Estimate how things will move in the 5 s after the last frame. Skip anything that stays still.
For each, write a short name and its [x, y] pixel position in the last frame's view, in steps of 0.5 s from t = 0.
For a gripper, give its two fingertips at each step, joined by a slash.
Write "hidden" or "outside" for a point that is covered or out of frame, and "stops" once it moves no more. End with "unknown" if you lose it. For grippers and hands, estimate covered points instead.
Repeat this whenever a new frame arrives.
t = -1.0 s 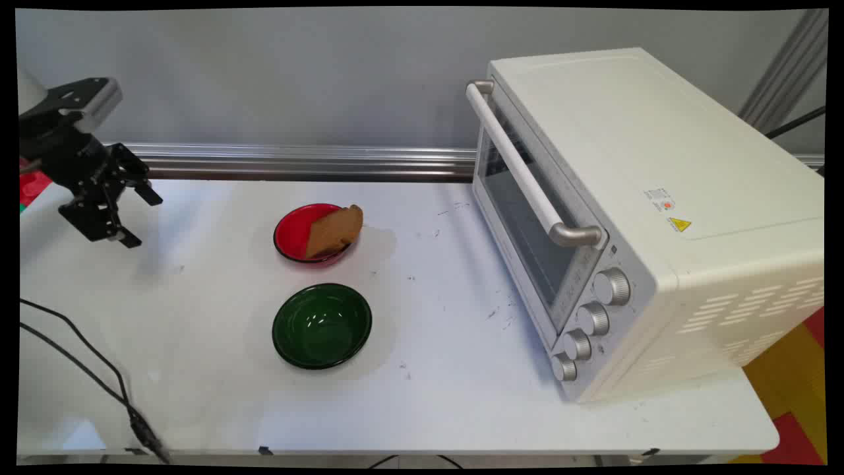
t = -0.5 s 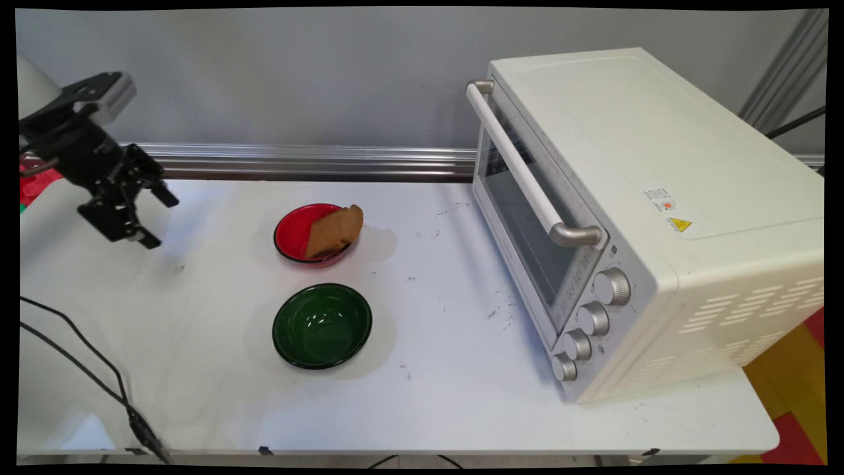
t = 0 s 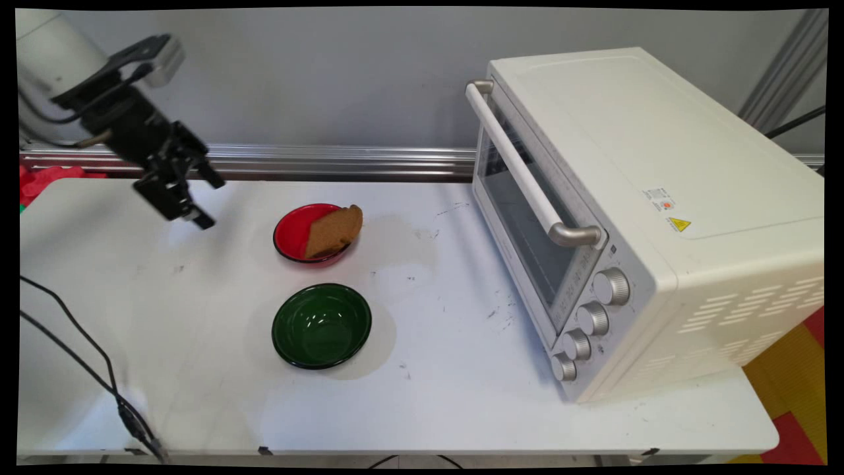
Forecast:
toaster oven glass door: [527, 205] [527, 205] [527, 205] [527, 205] [527, 205] [527, 205] [527, 205] [527, 205] [526, 205] [513, 211] [494, 221]
black robot gripper: [210, 226]/[220, 185] [290, 192]/[292, 152] [368, 159]/[360, 122] [426, 137]/[412, 104] [478, 121]/[461, 90] [505, 115]/[487, 85] [508, 120]/[491, 90] [517, 132]/[500, 101] [522, 144]/[507, 116] [502, 163]/[489, 140] [472, 186]/[462, 166]

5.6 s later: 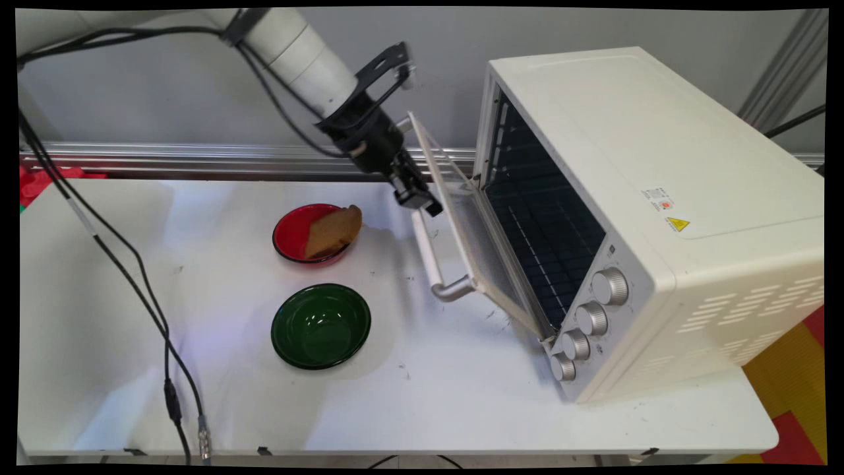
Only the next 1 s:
toaster oven glass door: [472, 232] [461, 244] [450, 255]
black robot gripper: [437, 214]/[430, 198] [415, 230]/[410, 216] [393, 246]/[389, 234]

